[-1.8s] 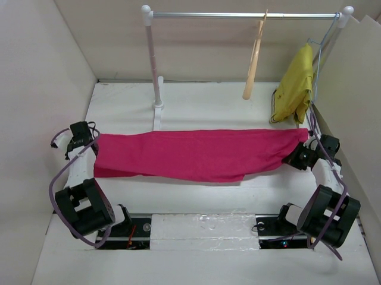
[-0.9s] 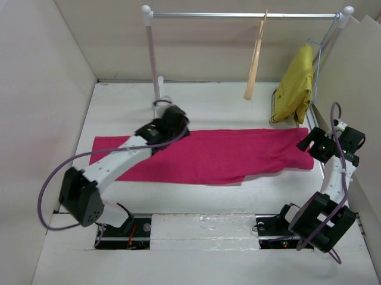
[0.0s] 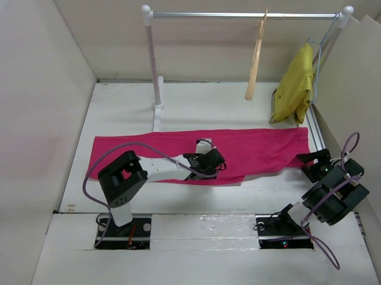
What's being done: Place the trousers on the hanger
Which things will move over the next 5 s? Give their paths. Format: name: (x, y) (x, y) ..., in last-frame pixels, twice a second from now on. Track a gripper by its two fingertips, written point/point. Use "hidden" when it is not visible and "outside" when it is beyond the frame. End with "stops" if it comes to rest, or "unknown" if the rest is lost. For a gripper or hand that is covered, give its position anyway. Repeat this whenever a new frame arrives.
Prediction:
pink trousers: (201, 156) (201, 156) (200, 158) (206, 164) (222, 167) (200, 162) (181, 167) (176, 170) (172, 171) stops
beige wooden hanger: (256, 58) (255, 58) (255, 58) (255, 58) (255, 58) (253, 57) (256, 52) (259, 55) (259, 56) (260, 55) (262, 52)
robot's left gripper: (200, 173)/(211, 174) (193, 174)/(203, 174) (197, 173)/(198, 173) (213, 185)/(215, 186) (234, 191)/(235, 191) (124, 119)/(125, 118) (105, 98)/(106, 97) (109, 128)/(116, 123) (141, 151)/(147, 147) (116, 160)/(120, 153) (129, 143)/(133, 139)
robot's right gripper: (298, 156)/(303, 168) (303, 160)/(303, 160) (289, 133)/(289, 133) (299, 127)/(299, 127) (291, 121)/(291, 121) (241, 110)/(241, 110) (146, 129)/(146, 129) (156, 182)/(158, 178) (218, 186)/(218, 186) (229, 171)/(229, 171) (224, 149)/(224, 149)

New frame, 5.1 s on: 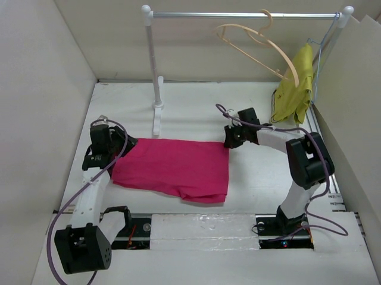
beige wooden hanger: (261, 51) (260, 52) (262, 54) (258, 55) (257, 48) (247, 82) (240, 105) (238, 116) (238, 125) (223, 147) (228, 168)
robot's left gripper: (133, 144)/(137, 140) (180, 129)/(186, 128) (197, 153)/(205, 154) (193, 155)/(204, 155) (197, 129)/(214, 128) (217, 107)/(233, 105) (229, 103)/(242, 100) (235, 101)/(239, 99) (235, 109)/(237, 108) (228, 143)/(230, 142) (240, 157)/(240, 157)
robot's right gripper: (224, 146)/(224, 146) (237, 83)/(237, 83) (264, 58)/(282, 46) (266, 70)/(268, 69) (264, 63)/(267, 62) (257, 92)/(260, 91) (246, 120)/(248, 119) (242, 127)/(245, 126) (237, 138)/(240, 136) (233, 166)/(246, 154) (243, 165)/(243, 165)

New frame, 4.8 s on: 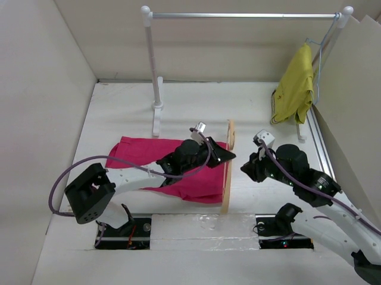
pink trousers: (170, 169) (170, 169) (170, 169) (170, 169) (170, 169) (170, 169) (169, 169) (168, 169) (177, 168) (204, 165) (208, 165)
beige wooden hanger: (229, 165) (228, 174) (227, 181) (227, 180) (227, 180) (225, 180) (223, 179) (222, 178) (217, 174) (207, 171) (206, 168)
robot's left gripper: (234, 156)/(235, 155) (234, 175)/(235, 174) (226, 175)/(227, 174) (225, 174)/(226, 173) (228, 173)/(229, 172) (222, 174)/(222, 173) (222, 176)/(222, 175) (220, 172)/(220, 171) (217, 166)/(218, 166) (205, 162)/(207, 161) (206, 159)/(207, 158)
robot's right gripper: (241, 167)/(243, 166) (243, 163)/(243, 163) (233, 173)/(235, 172) (224, 172)/(229, 169) (224, 173)/(229, 170) (223, 172)/(229, 169) (224, 174)/(229, 172) (219, 173)/(223, 170) (225, 166)/(225, 166) (261, 163)/(261, 163) (263, 161)/(263, 161)

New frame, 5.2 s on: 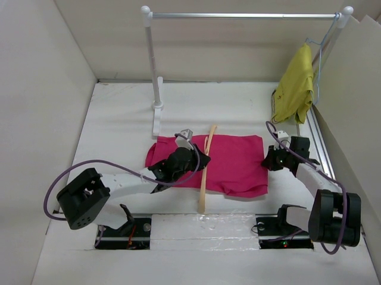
pink trousers: (208, 164) (206, 155) (203, 144) (200, 137) (195, 135) (191, 133) (191, 135) (193, 134) (208, 116) (244, 88) (250, 74)
beige wooden hanger: (206, 167) (205, 153) (204, 137) (202, 127) (197, 125) (192, 124) (191, 126) (195, 126) (212, 107) (243, 71) (248, 55)
robot's left gripper: (207, 157)/(209, 157) (206, 148)/(208, 147) (209, 112)/(211, 111) (211, 106)/(213, 105) (205, 106)/(207, 105) (194, 104)/(196, 103) (197, 110)/(199, 110) (197, 110)/(198, 109) (189, 94)/(201, 91) (181, 105)/(194, 104) (170, 131)/(183, 130)
robot's right gripper: (262, 163)/(262, 163) (260, 159)/(268, 157) (236, 141)/(245, 130) (202, 131)/(213, 124) (193, 128)/(199, 123) (187, 136)/(192, 132) (184, 138)/(187, 134) (189, 137)/(189, 137) (204, 124)/(204, 124) (232, 78)/(232, 78) (236, 57)/(236, 57)

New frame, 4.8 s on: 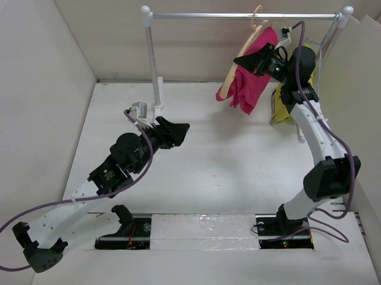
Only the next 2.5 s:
pink trousers: (249, 72) (252, 76) (254, 78) (249, 81) (252, 77) (255, 72)
beige wooden hanger: (245, 56) (252, 54) (257, 54) (253, 56) (255, 55) (258, 53)
robot's left gripper: (175, 124)/(188, 124) (169, 133)/(182, 132) (170, 133)/(183, 131) (167, 131)/(188, 127) (167, 148)/(187, 144) unknown
robot's right gripper: (235, 59)/(235, 59) (241, 52)/(241, 52) (245, 55)/(247, 57) (264, 58)/(280, 57) (259, 140)/(278, 130) unknown

